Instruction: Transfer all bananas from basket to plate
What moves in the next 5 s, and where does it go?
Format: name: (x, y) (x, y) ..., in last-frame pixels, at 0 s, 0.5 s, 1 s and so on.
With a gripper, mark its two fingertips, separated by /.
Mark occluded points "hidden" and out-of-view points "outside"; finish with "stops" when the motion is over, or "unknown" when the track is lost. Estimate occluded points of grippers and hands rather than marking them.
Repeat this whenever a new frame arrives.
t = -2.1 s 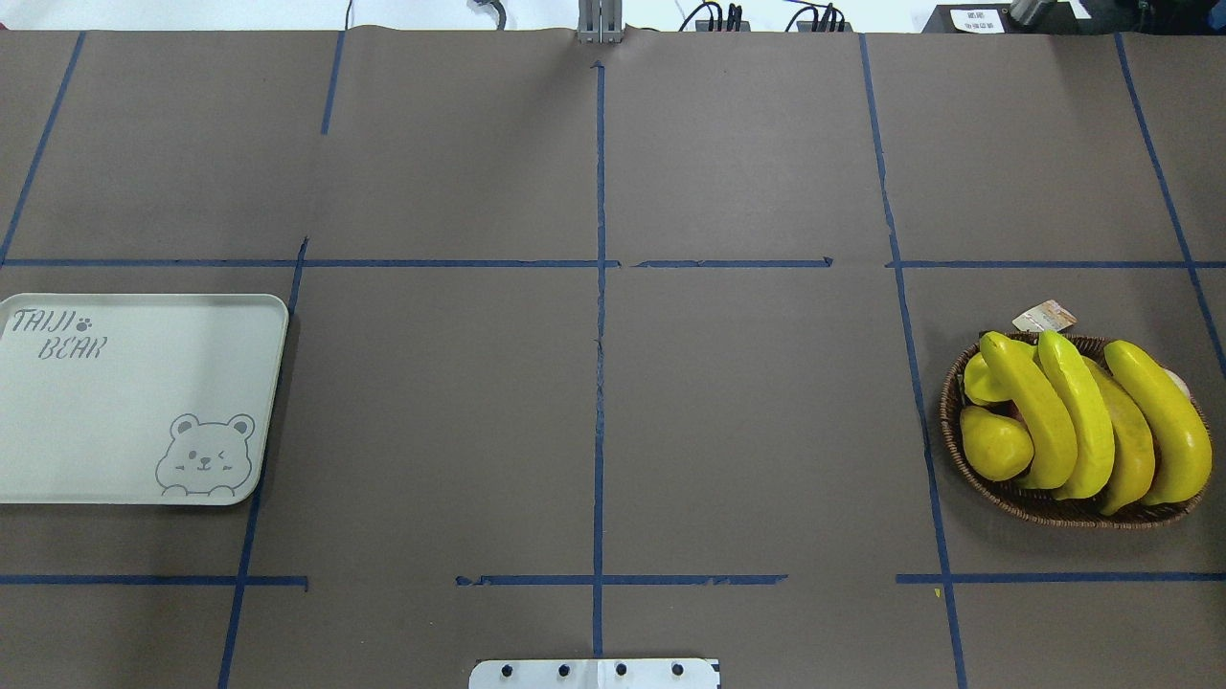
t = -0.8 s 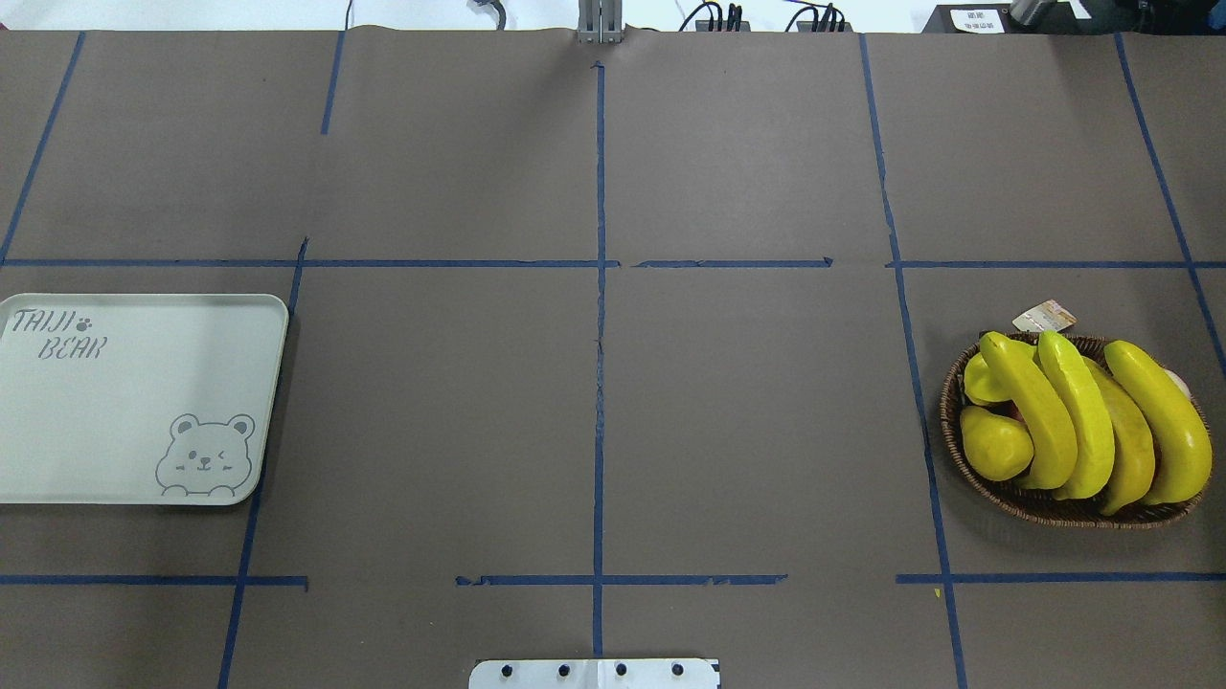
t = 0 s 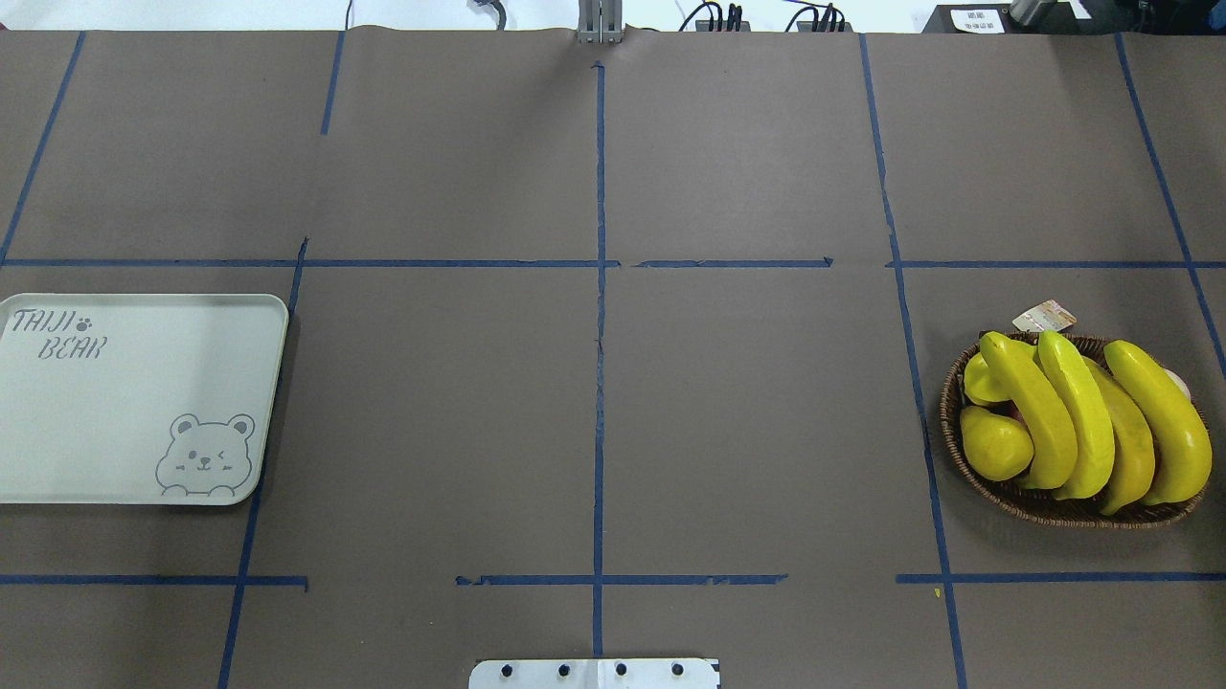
yellow banana: (1169, 421) (1169, 421) (1169, 421) (1169, 421) (1169, 421) (1169, 421) (1169, 421) (1171, 418) (1177, 415) (1199, 410) (1197, 406)
robot's right gripper: outside outside (1224, 379)/outside (1172, 426)/outside (1152, 447)/(1212, 439) (1153, 452)/(1208, 445) (1160, 457)/(1207, 451) (1167, 462)/(1207, 458) (1176, 457)/(1201, 455) (1210, 458)/outside (1217, 462)/outside

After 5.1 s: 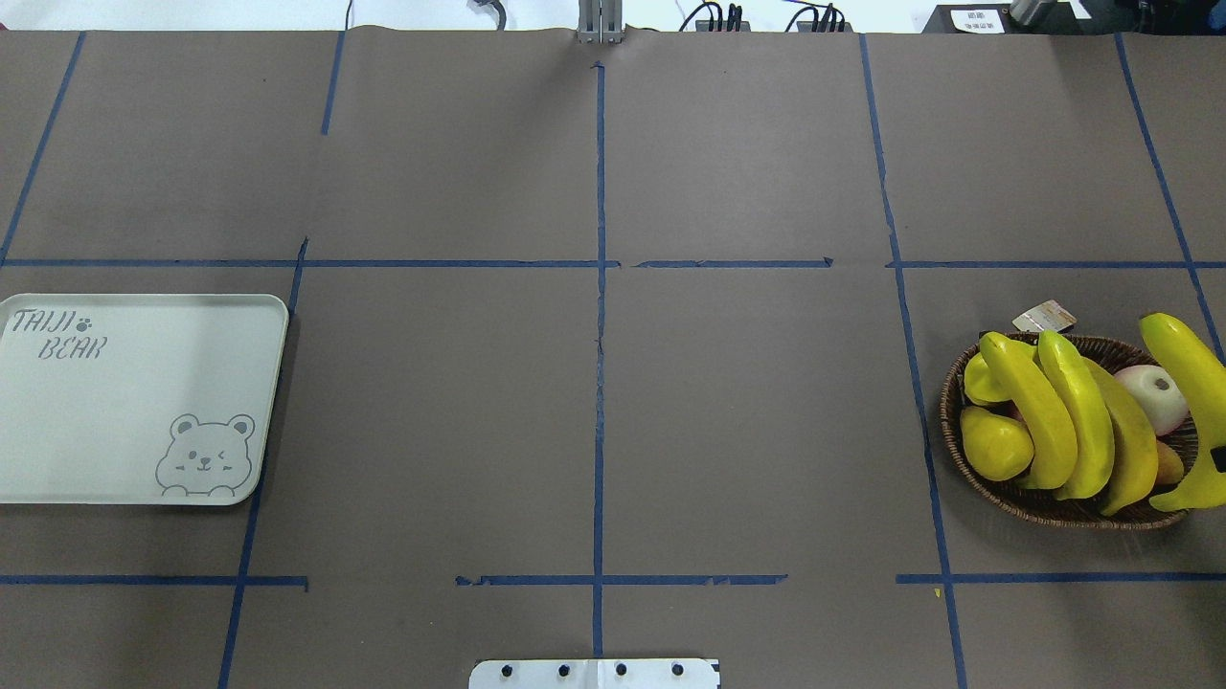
yellow banana: (1197, 406) (1118, 332) (954, 250) (791, 236) (709, 268) (627, 301) (597, 320) (595, 326) (593, 329) (583, 329) (428, 327)
robot's left gripper: outside outside outside (128, 186)/(185, 160) (371, 220)/(424, 171) (487, 273)/(540, 220) (548, 302)/(603, 246) (577, 313)/(622, 270) (592, 305)/(615, 283) (581, 304)/(604, 282) (440, 294)/(464, 278)
robot's right gripper: (1214, 460)/outside (1126, 382)/(1144, 377) (960, 285)/(984, 283) (761, 279)/(790, 285) (622, 330)/(654, 336) (589, 356)/(622, 362) (583, 366)/(617, 371) (580, 372)/(614, 377) (575, 372)/(611, 377) (560, 358)/(641, 370) (599, 318)/(677, 334)

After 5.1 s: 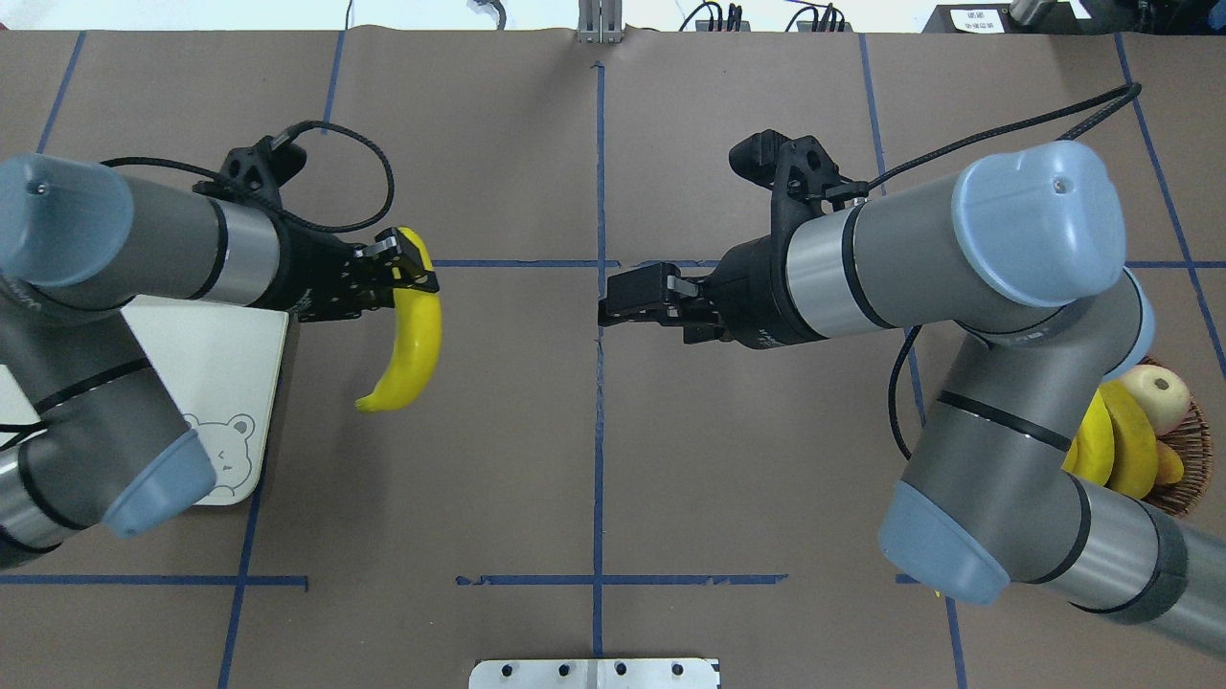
yellow banana: (410, 327) (264, 356) (121, 385) (63, 379) (41, 390) (33, 396) stops
robot's left gripper: (414, 300)/(438, 286) (217, 360)/(248, 351) (125, 354)/(157, 345) (63, 352)/(96, 346) (18, 369)/(53, 362) outside/(64, 356) outside/(16, 309) outside/(11, 281) stops
robot's right gripper: (605, 314)/(683, 331) (660, 261)/(734, 284) (707, 234)/(779, 260) (730, 242)/(801, 268) (729, 244)/(800, 270) (741, 250)/(812, 275) (831, 258)/(900, 284) (981, 333)/(1053, 338) (1015, 391)/(1081, 378) (1010, 417)/(1058, 404) (1020, 427)/(1066, 411)

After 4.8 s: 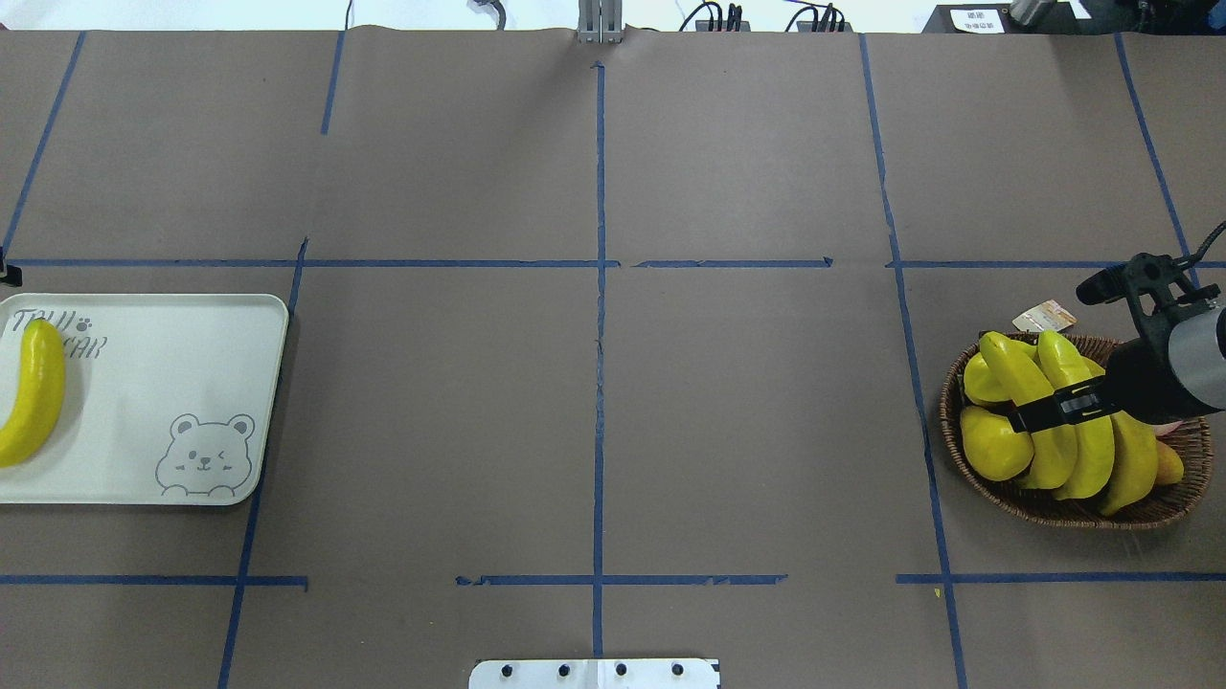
yellow banana: (1036, 408) (1037, 408) (1038, 408) (1039, 407) (1040, 406) (1040, 406) (907, 381) (765, 354) (662, 346) (613, 363) (565, 381)
robot's left gripper: outside/(14, 279) outside/(16, 280) outside/(16, 281) outside/(17, 281) outside/(19, 279) outside/(24, 274) outside/(55, 260) (149, 236)/(213, 207) (302, 237)/(352, 186) (431, 266)/(484, 209) (505, 304)/(561, 250)
robot's right gripper: (1012, 422)/(1060, 408) (1026, 431)/(1071, 413) (1028, 431)/(1068, 415) (1027, 431)/(1066, 416) (1031, 429)/(1058, 419) (1039, 426)/(1064, 417) (1004, 392)/(1026, 385) (791, 347)/(818, 346) (615, 367)/(647, 369) (563, 385)/(597, 386) (550, 400)/(584, 401)

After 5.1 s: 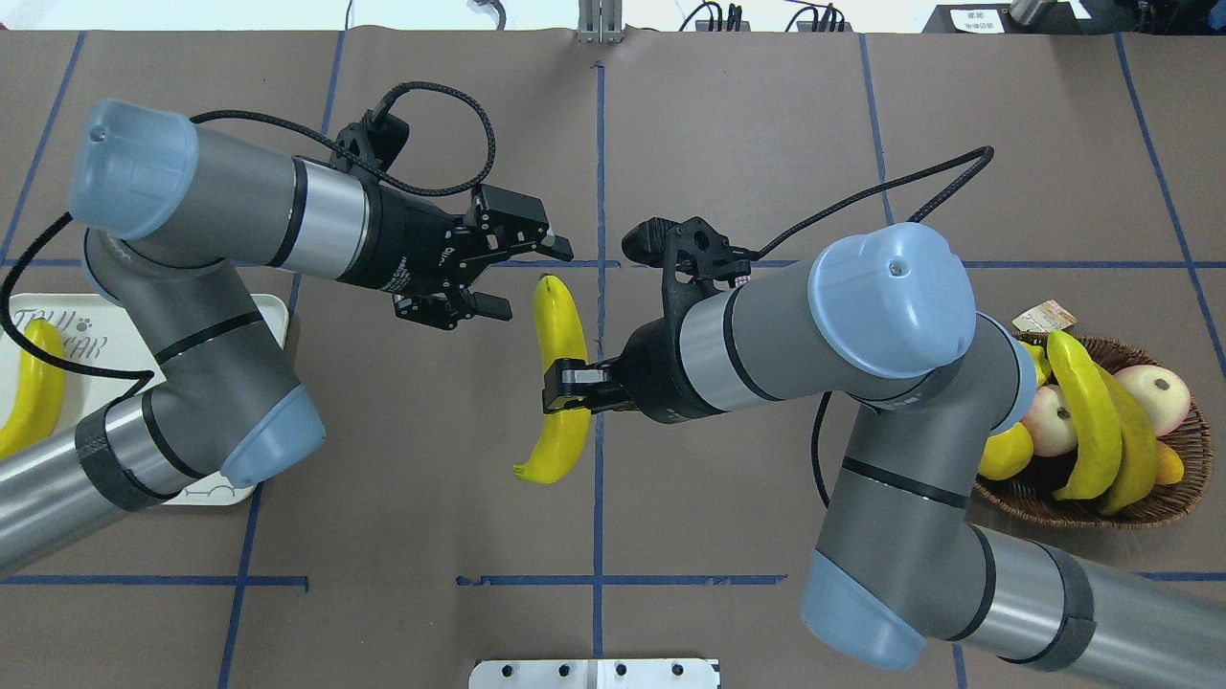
yellow banana: (559, 383) (553, 383) (553, 384) (551, 383) (493, 369) (357, 356) (257, 373) (157, 389) (71, 403) stops
robot's left gripper: (510, 308)/(566, 254) (535, 337)/(590, 289) (549, 346)/(592, 310) (562, 340)/(584, 322) (522, 325)/(543, 307) (342, 323)/(366, 311) (148, 370)/(175, 360) (91, 373)/(119, 363) (68, 363)/(98, 353) (16, 325)/(95, 306) (57, 304)/(132, 285)
robot's right gripper: (549, 401)/(583, 402) (541, 402)/(575, 403) (540, 402)/(574, 403) (528, 397)/(589, 400) (534, 385)/(618, 390) (613, 356)/(691, 364) (649, 343)/(725, 354) (648, 343)/(724, 354) (651, 343)/(727, 354) (737, 347)/(809, 360) (882, 361)/(953, 372)

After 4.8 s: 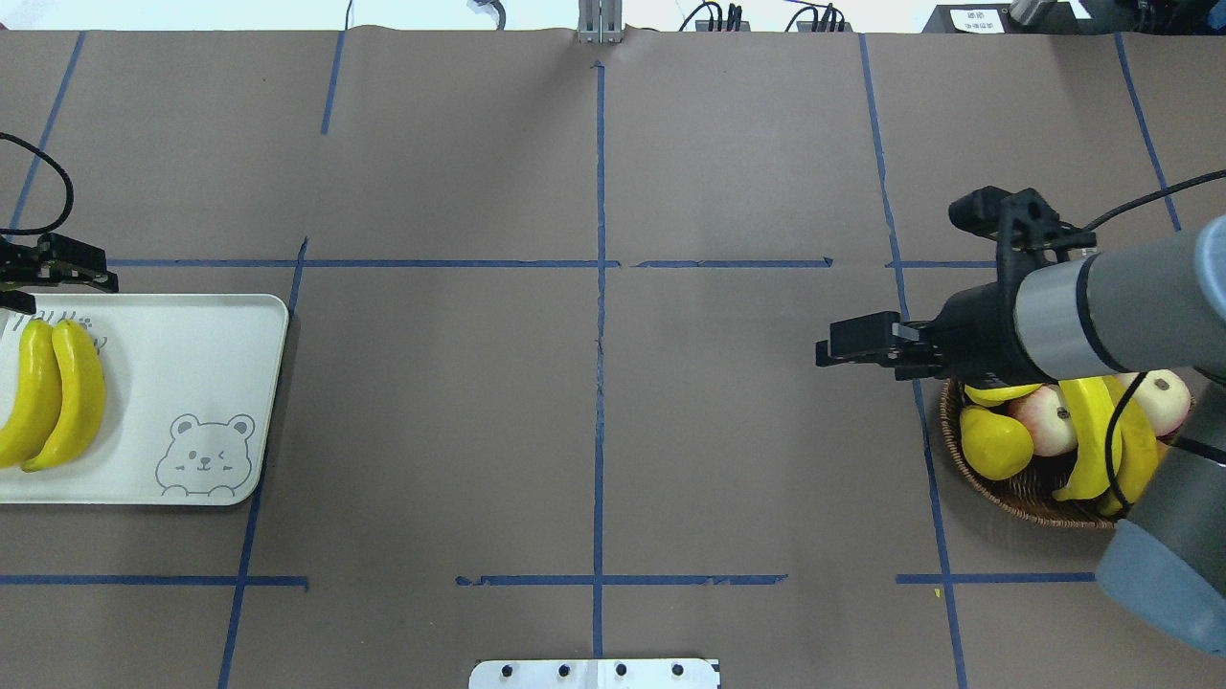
greenish-yellow banana: (1090, 415) (1090, 415) (1090, 415) (1090, 415) (1090, 415) (1089, 416) (1086, 417) (1077, 417) (1090, 404) (1073, 380) (903, 320)
robot's left gripper: (32, 307)/(110, 288) (89, 297)/(161, 278) (111, 281)/(180, 266) (113, 280)/(181, 262) (114, 279)/(183, 259) (115, 279)/(183, 259) (114, 279)/(183, 259) (115, 279)/(183, 259) (117, 279)/(186, 258) (121, 278)/(189, 257) (143, 272)/(209, 250)
robot's right gripper: (816, 355)/(888, 368) (946, 380)/(1016, 388) (1024, 416)/(1091, 420) (1040, 418)/(1110, 424) (1051, 423)/(1122, 428) (1056, 432)/(1127, 437) (1053, 440)/(1105, 443) (1059, 441)/(1094, 443) (1075, 429)/(1102, 430) (1091, 410)/(1114, 412) (906, 335)/(926, 333)

